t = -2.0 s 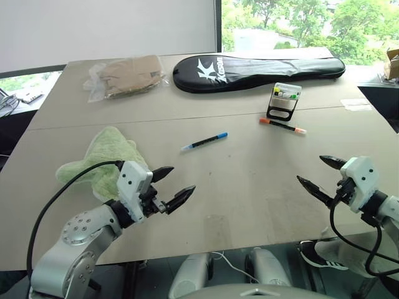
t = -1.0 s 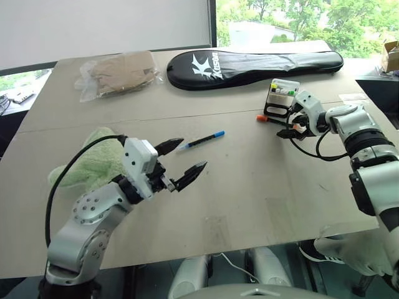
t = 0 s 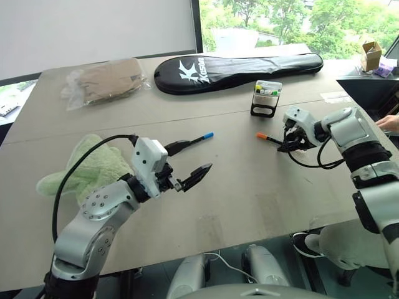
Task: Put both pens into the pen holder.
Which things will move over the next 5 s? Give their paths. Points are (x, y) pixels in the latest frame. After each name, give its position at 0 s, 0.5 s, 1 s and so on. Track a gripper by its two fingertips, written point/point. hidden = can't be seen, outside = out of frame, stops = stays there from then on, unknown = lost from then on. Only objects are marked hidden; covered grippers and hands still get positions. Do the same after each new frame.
black pen with orange cap: (281, 143) (279, 131) (269, 102) (279, 59) (281, 44) (275, 61) (268, 96) (271, 101) (271, 101) (270, 102) (281, 120)
left gripper: (190, 143)/(212, 164) (193, 145)/(216, 167) (188, 136)/(213, 157) (190, 129)/(214, 150) (190, 126)/(214, 148) (189, 125)/(213, 146) (188, 125)/(213, 146) (186, 135)/(210, 154) (188, 132)/(211, 152) stops
right gripper: (277, 149)/(284, 141) (260, 128)/(266, 117) (256, 88)/(259, 81) (273, 39)/(280, 36) (279, 21)/(286, 19) (272, 26)/(286, 23) (262, 37)/(290, 29) (261, 78)/(288, 65) (258, 103)/(280, 86) (260, 106)/(275, 97) (276, 124)/(281, 119)

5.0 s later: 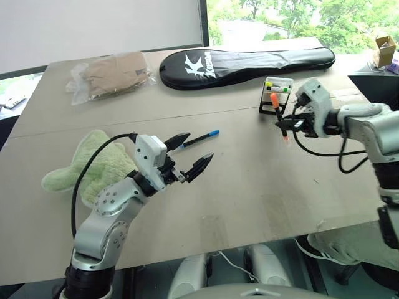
black pen with orange cap: (281, 120) (271, 145) (272, 145) (271, 136) (269, 123) (284, 98) (274, 135) (241, 144) (231, 146) (229, 149) (234, 149)
black pen with blue cap: (196, 140) (199, 140) (200, 140) (201, 140) (200, 141) (199, 141) (199, 141) (201, 141) (204, 140) stops
left gripper: (190, 133)/(214, 153) (198, 140)/(220, 161) (198, 136)/(221, 159) (199, 137)/(221, 159) (200, 137)/(222, 159) (199, 139)/(221, 161) (201, 136)/(223, 156) (222, 134)/(231, 134) (224, 132)/(227, 131) (225, 135)/(229, 136) (231, 135)/(235, 138)
right gripper: (276, 124)/(281, 119) (266, 169)/(277, 150) (258, 171)/(274, 156) (263, 159)/(275, 149) (268, 144)/(275, 140) (283, 118)/(288, 115) (280, 154)/(284, 151) (256, 164)/(260, 159) (247, 168)/(252, 160) (242, 167)/(252, 150) (228, 141)/(238, 128)

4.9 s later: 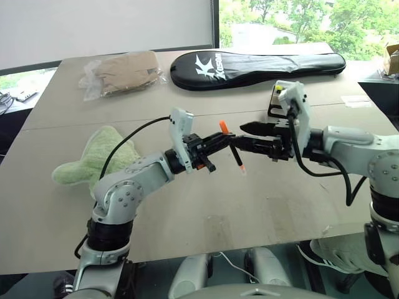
black pen with orange cap: (233, 148) (237, 154) (233, 154) (286, 70) (287, 64) (282, 74) (275, 93) (276, 98) stops
black pen with blue cap: (205, 140) (203, 140) (203, 140) (203, 140) hidden hidden (198, 141) (200, 140) (219, 126) (233, 136) (248, 128)
left gripper: (230, 133)/(234, 136) (234, 141)/(238, 145) (234, 140)/(239, 144) (215, 113)/(229, 126) (219, 110)/(234, 123) (218, 111)/(233, 124) (202, 124)/(215, 136) (194, 134)/(201, 145) (211, 129)/(214, 134) (224, 141)/(226, 145) (223, 122)/(230, 133)
right gripper: (229, 141)/(240, 127) (221, 143)/(232, 130) (226, 136)/(231, 130) (287, 50)/(295, 47) (289, 41)/(297, 40) (284, 54)/(292, 52) (274, 84)/(300, 65) (263, 150)/(282, 125) (243, 149)/(260, 136) (229, 123)/(243, 120) (245, 109)/(254, 107)

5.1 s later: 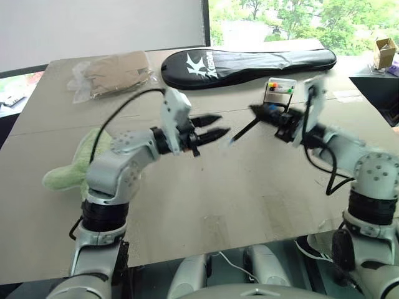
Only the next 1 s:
black pen with blue cap: (251, 125) (300, 63) (294, 67)
right gripper: (249, 107)/(257, 105) (300, 44)/(308, 42) (291, 50)/(299, 47)

